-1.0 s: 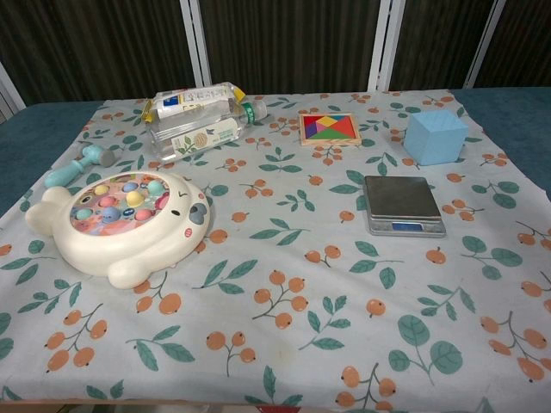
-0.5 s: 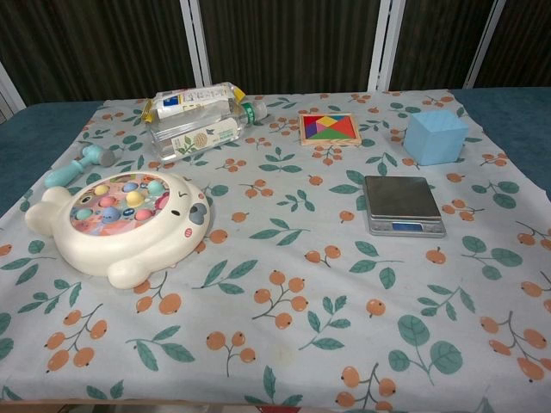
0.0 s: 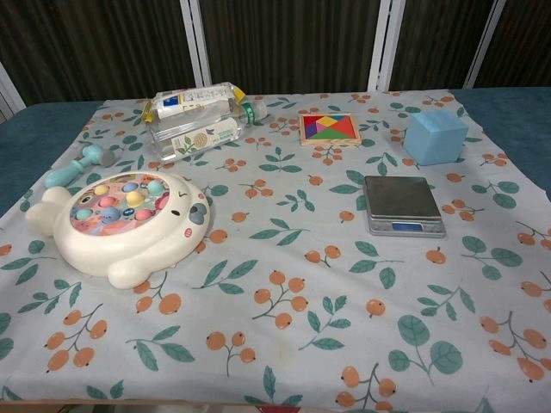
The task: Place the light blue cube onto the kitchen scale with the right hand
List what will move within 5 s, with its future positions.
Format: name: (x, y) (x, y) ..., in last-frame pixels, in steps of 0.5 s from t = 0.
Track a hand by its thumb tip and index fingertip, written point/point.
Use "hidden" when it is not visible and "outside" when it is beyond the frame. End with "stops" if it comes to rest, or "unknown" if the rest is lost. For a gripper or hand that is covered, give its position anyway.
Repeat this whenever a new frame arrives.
light blue cube: (436, 137) (436, 137) (436, 137) (436, 137) (436, 139) (442, 134) (438, 118) (419, 109) (431, 151) (409, 171) (411, 174)
right robot hand: outside (496, 117)/(483, 41) (465, 133)/(457, 68) (439, 146)/(434, 88) (429, 155)/(421, 109) (430, 146)/(428, 112) (429, 132)/(426, 94) (418, 125)/(410, 77) (430, 169)/(410, 121) (410, 188)/(389, 143) (413, 192)/(390, 145)

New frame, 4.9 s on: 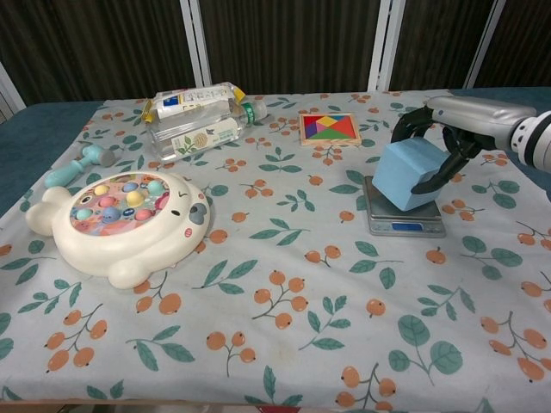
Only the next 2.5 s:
right robot hand: (412, 191)/(391, 145) (415, 194)/(387, 139) (424, 194)/(387, 117) outside outside outside

